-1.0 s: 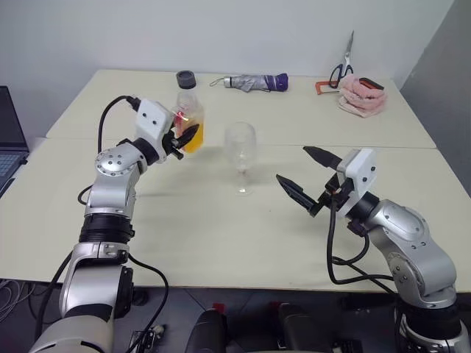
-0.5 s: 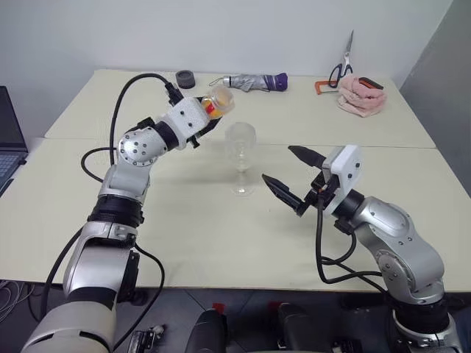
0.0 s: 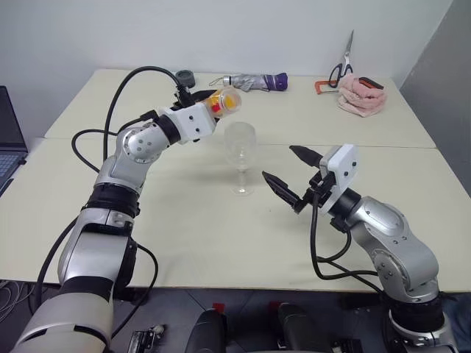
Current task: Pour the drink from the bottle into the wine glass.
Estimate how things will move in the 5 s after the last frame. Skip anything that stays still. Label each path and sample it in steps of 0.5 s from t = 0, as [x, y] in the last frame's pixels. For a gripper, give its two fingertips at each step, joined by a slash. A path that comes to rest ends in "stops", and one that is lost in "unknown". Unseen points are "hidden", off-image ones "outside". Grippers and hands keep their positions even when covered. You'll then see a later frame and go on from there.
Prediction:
clear bottle of orange drink: [212, 105] [213, 102] [215, 100] [215, 98] [214, 96] [214, 94] [213, 90] stops
left gripper: [218, 90]/[220, 117] [221, 89]/[217, 118] [223, 90]/[216, 118] [223, 88]/[215, 116] [222, 87]/[215, 115] [221, 83]/[214, 112] [220, 80]/[213, 109] stops

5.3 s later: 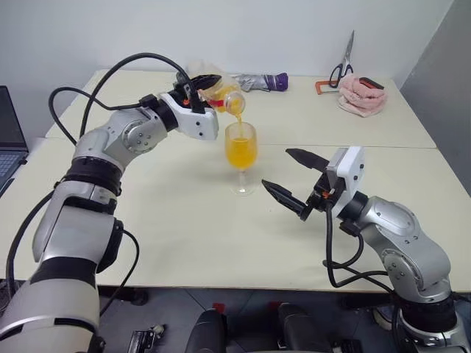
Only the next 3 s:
clear bottle of orange drink: [214, 88] [210, 88] [174, 128] [159, 146] [153, 152] stops
left gripper: [222, 76]/[214, 106] [214, 70]/[221, 98] [163, 119]/[184, 127] [143, 139]/[168, 142] [132, 148]/[165, 151] [120, 164]/[166, 166] [116, 186]/[166, 186]
right gripper: [261, 180]/[286, 150] [261, 178]/[285, 149] [251, 187]/[271, 153] [243, 196]/[261, 160] [241, 203]/[257, 167] [257, 204]/[277, 175] [292, 199]/[319, 188]

